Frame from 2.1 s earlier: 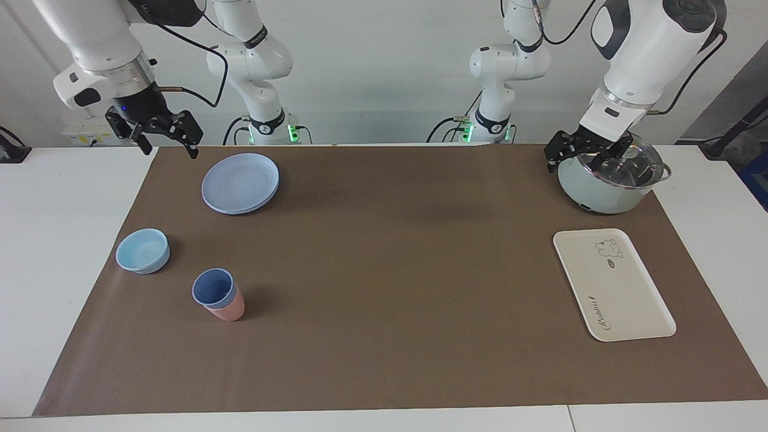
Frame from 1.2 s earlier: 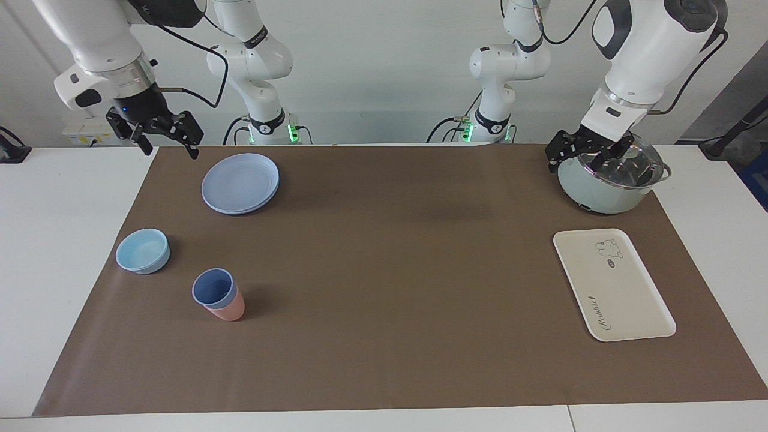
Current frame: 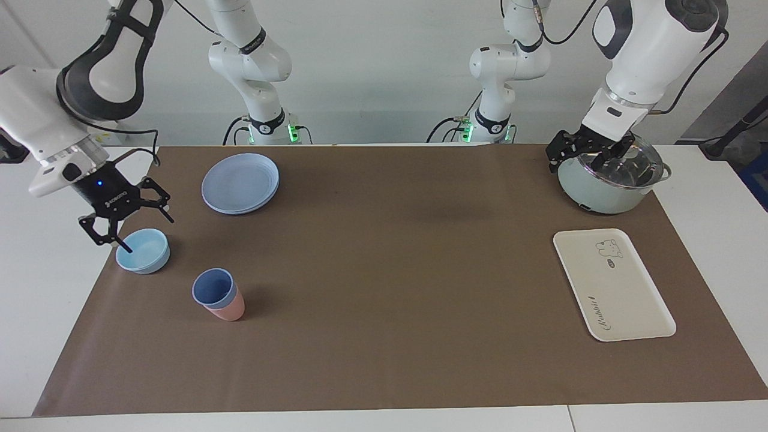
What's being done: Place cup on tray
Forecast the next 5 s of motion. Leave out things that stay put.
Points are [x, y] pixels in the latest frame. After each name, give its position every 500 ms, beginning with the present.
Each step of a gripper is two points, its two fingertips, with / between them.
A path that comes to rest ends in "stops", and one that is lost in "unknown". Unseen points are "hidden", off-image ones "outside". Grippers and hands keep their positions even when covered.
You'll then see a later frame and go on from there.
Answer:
blue cup: [217, 292] [217, 292] [217, 292] [218, 294] [220, 294] [222, 293] [229, 289] [264, 254] [334, 236] [366, 222] [370, 220]
pink cup: [223, 300] [223, 300] [223, 300] [224, 302] [226, 302] [228, 301] [235, 298] [264, 262] [328, 240] [349, 230] [350, 228]
robot's left gripper: [554, 169]/[594, 168] [555, 169]/[594, 168] [555, 169]/[594, 168] [555, 169]/[594, 168] [555, 169]/[594, 168] [554, 169]/[593, 168] [543, 167]/[583, 166] [512, 167]/[550, 171] [461, 192]/[488, 197] [397, 222]/[422, 227] [374, 219]/[392, 222]
robot's right gripper: [132, 251]/[171, 224] [175, 296]/[203, 266] [198, 310]/[224, 278] [205, 315]/[233, 284] [214, 318]/[241, 287] [222, 318]/[246, 291] [229, 316]/[254, 289] [257, 281]/[281, 253] [318, 260]/[338, 235] [351, 245]/[367, 221] [354, 242]/[369, 219]

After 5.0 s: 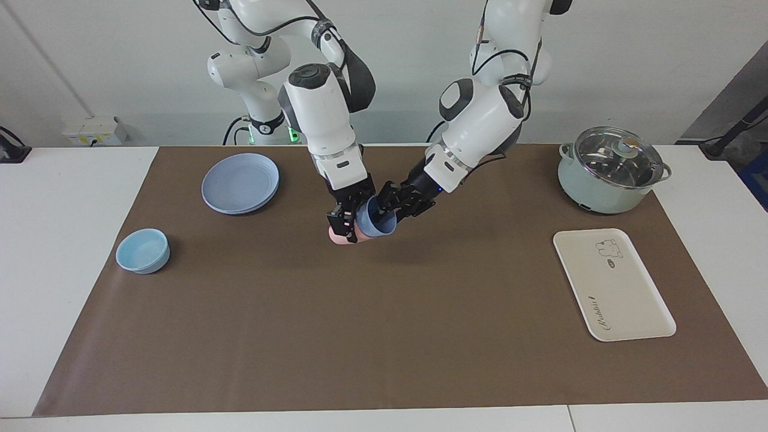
blue cup: [370, 220] [370, 219] [375, 218] [414, 221] [519, 247] [604, 254] [621, 252] [624, 250] [628, 258] stops
pink cup: [350, 228] [350, 228] [350, 228] [341, 231] [304, 247] [227, 279] [201, 296] [204, 305] stops
robot's left gripper: [375, 219]/[391, 223] [384, 224]/[387, 224] [386, 223]/[388, 223] [425, 223]/[427, 223] [535, 249]/[537, 249] [626, 255]/[629, 255] [641, 253]/[644, 254] [644, 252]/[646, 252] [647, 259]/[650, 259] [637, 248]/[662, 251] [619, 218]/[648, 222]
robot's right gripper: [354, 242]/[369, 219] [354, 242]/[369, 219] [354, 242]/[370, 219] [351, 243]/[367, 220] [301, 264]/[325, 240] [214, 298]/[247, 272] [191, 316]/[220, 290] [196, 322]/[223, 297] [193, 322]/[224, 293] [175, 292]/[211, 260] [159, 271]/[198, 243]

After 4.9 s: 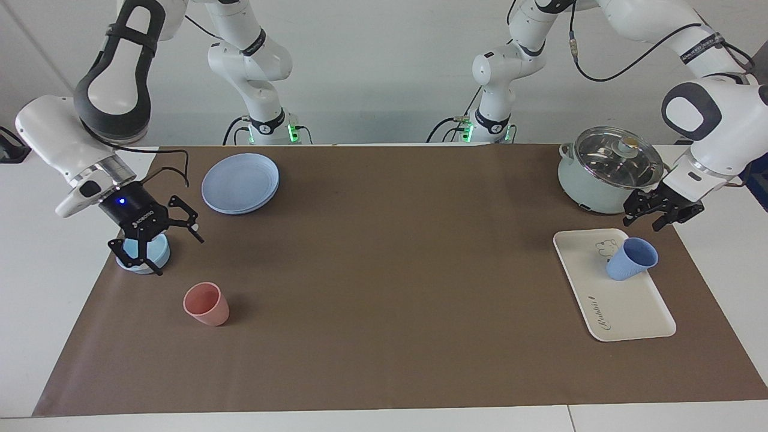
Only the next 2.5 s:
robot's left gripper: [627, 223]/[655, 227] [575, 197]/[606, 201] [571, 171]/[614, 175] stops
robot's right gripper: [163, 274]/[201, 244] [138, 253]/[184, 232] [157, 208]/[203, 205] [166, 148]/[210, 149] [170, 146]/[213, 146] [161, 144]/[206, 145]

